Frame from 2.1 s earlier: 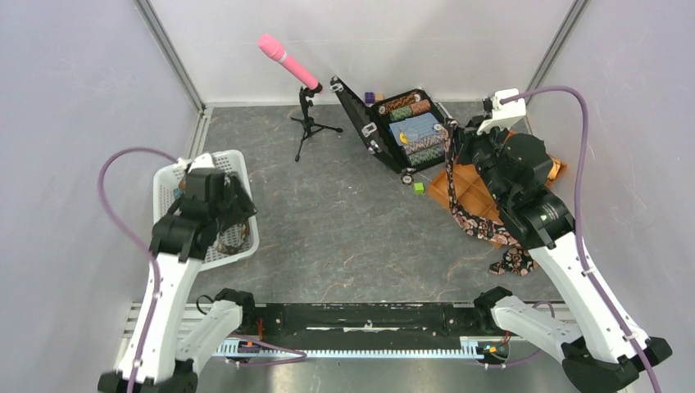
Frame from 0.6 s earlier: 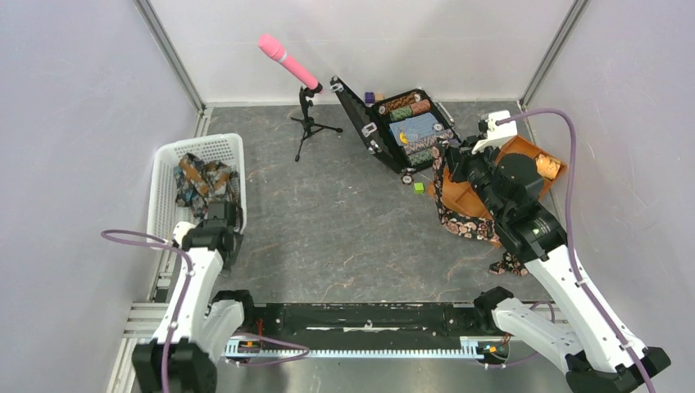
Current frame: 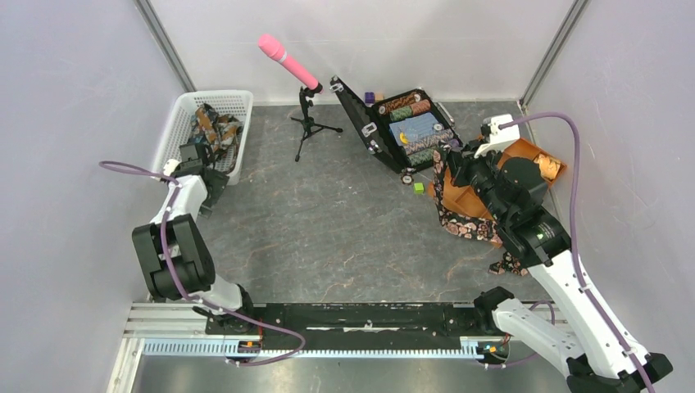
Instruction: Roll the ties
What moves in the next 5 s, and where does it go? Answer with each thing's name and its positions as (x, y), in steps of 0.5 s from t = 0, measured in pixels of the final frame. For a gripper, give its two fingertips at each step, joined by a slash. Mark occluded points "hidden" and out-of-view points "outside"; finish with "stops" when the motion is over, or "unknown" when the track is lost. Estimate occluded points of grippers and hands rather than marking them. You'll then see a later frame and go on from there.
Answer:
dark floral tie: (472, 226) (456, 226) (422, 242) (405, 248) (395, 250) (394, 249) (393, 249) (392, 248) (392, 248) (390, 247) (386, 246)
robot's left gripper: (209, 211)/(221, 189) (206, 205)/(220, 180) (228, 195)/(248, 175) (228, 195)/(249, 176) (245, 196)/(264, 180) (293, 229)/(306, 215) (307, 236)/(317, 224) (314, 235)/(323, 224) (317, 230)/(323, 224) (317, 226)/(317, 226) (305, 206)/(305, 206)
robot's right gripper: (446, 148)/(446, 148) (412, 159)/(412, 159) (340, 189)/(340, 189) (290, 210)/(303, 198) (354, 196)/(375, 185) (431, 220)/(451, 220) (431, 221)/(451, 221) (433, 223)/(452, 223) stops

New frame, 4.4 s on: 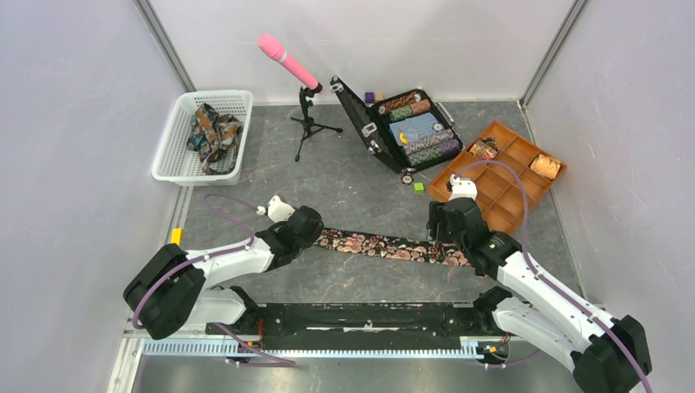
dark floral tie: (391, 248) (387, 246) (382, 245) (378, 243) (374, 242) (370, 241) (365, 239) (361, 238) (357, 236) stops
robot's left gripper: (318, 226)/(318, 226) (308, 207)/(308, 207) (281, 204)/(281, 204) (265, 198)/(265, 198) (260, 193)/(260, 193) (252, 191)/(252, 191) (246, 191)/(246, 191) (234, 194)/(234, 194) (222, 196)/(222, 196) (215, 196)/(215, 196) (213, 205)/(221, 192)
robot's right gripper: (428, 225)/(450, 225) (431, 224)/(453, 225) (437, 227)/(460, 229) (439, 230)/(462, 232) (450, 241)/(458, 242) (458, 251)/(458, 251) stops

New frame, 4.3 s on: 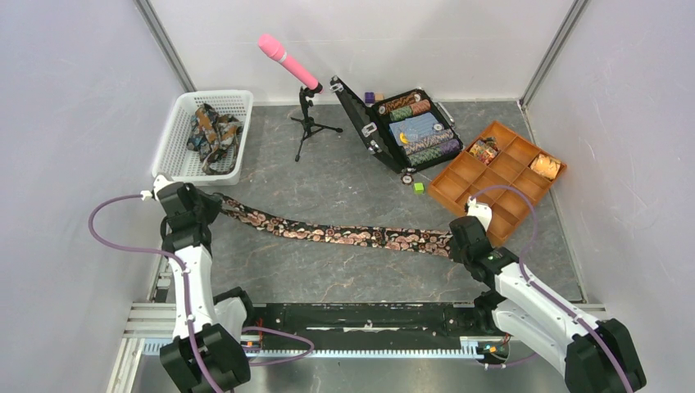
robot's left gripper: (218, 197)/(218, 197) (214, 202)/(220, 192) (220, 204)/(227, 190) (236, 214)/(241, 202) (234, 213)/(239, 202) (235, 208)/(240, 197) (233, 202)/(233, 202) (224, 198)/(224, 198) (214, 204)/(214, 204) (215, 210)/(219, 197) (222, 211)/(228, 197)
robot's right gripper: (457, 249)/(457, 249) (457, 249)/(457, 249) (457, 249)/(457, 249) (457, 250)/(457, 250) (457, 250)/(457, 250) (457, 250)/(457, 250) (457, 250)/(457, 250) (457, 250)/(457, 250) (457, 250)/(457, 250) (453, 240)/(463, 242) (442, 240)/(460, 242)

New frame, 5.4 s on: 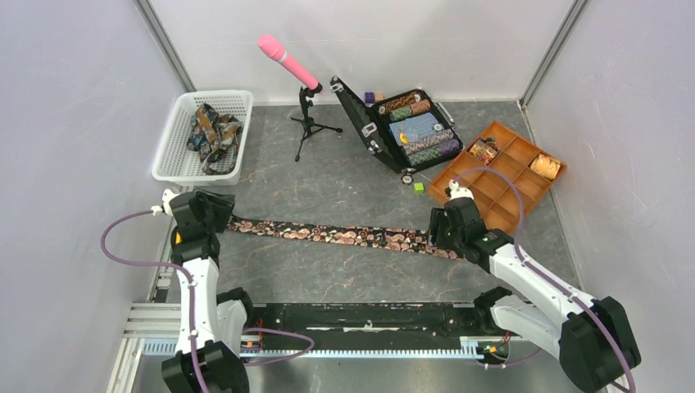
dark floral tie: (354, 236) (361, 236) (367, 237) (374, 238) (381, 239) (387, 240) (394, 240) (401, 241) (407, 242) (414, 243) (421, 244)
robot's left gripper: (226, 210)/(231, 197) (229, 211)/(235, 198) (232, 211)/(238, 198) (234, 212)/(239, 199) (233, 213)/(239, 199) (235, 213)/(240, 200) (237, 213)/(243, 200) (240, 213)/(246, 200) (241, 214)/(247, 201) (240, 214)/(247, 201) (274, 214)/(286, 201)
robot's right gripper: (426, 237)/(441, 238) (411, 232)/(424, 231) (386, 234)/(395, 233) (382, 237)/(389, 236) (383, 240)/(386, 239) (401, 236)/(401, 236) (439, 245)/(439, 245) (474, 242)/(474, 242) (484, 244)/(484, 244) (490, 259)/(490, 259) (475, 235)/(489, 241)

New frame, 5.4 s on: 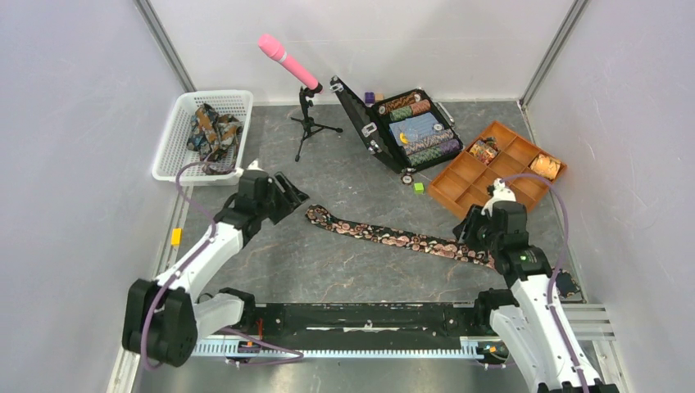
dark floral tie: (426, 244) (424, 244) (422, 243) (420, 242) (418, 241) (416, 241) (414, 240) (412, 239) (410, 239) stops
robot's left gripper: (293, 208)/(307, 197) (324, 194)/(329, 191) (326, 201)/(326, 201) (319, 210)/(319, 210) (314, 217)/(314, 217) (314, 214)/(314, 214) (311, 210)/(315, 208) (302, 200)/(319, 194) (282, 212)/(309, 203) (279, 211)/(304, 201) (286, 221)/(307, 213)
robot's right gripper: (454, 230)/(461, 232) (437, 229)/(437, 229) (437, 237)/(437, 237) (436, 237)/(436, 237) (436, 238)/(436, 238) (436, 239)/(436, 239) (436, 241)/(436, 241) (438, 223)/(456, 223) (436, 215)/(462, 215) (413, 222)/(433, 219) (387, 231)/(393, 229)

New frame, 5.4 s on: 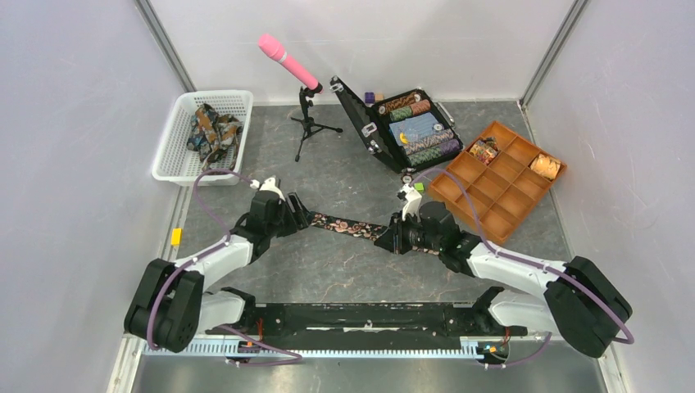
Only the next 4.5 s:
dark floral tie: (404, 237) (404, 237) (404, 237) (404, 237) (404, 237) (404, 237) (401, 239) (399, 242) (396, 244) (394, 247)
robot's left gripper: (296, 222)/(312, 216) (296, 218)/(309, 212) (298, 218)/(313, 213) (304, 219)/(312, 215) (306, 220)/(311, 217) (306, 221)/(309, 220) (306, 222)/(306, 222) (292, 224)/(292, 224) (286, 230)/(286, 230) (285, 225)/(285, 225)
robot's right gripper: (375, 242)/(376, 241) (376, 241)/(377, 240) (376, 240)/(377, 240) (377, 241)/(377, 240) (377, 241)/(378, 240) (378, 243)/(379, 243) (381, 244)/(382, 244) (389, 247)/(390, 247) (381, 248)/(381, 248) (341, 244)/(341, 244)

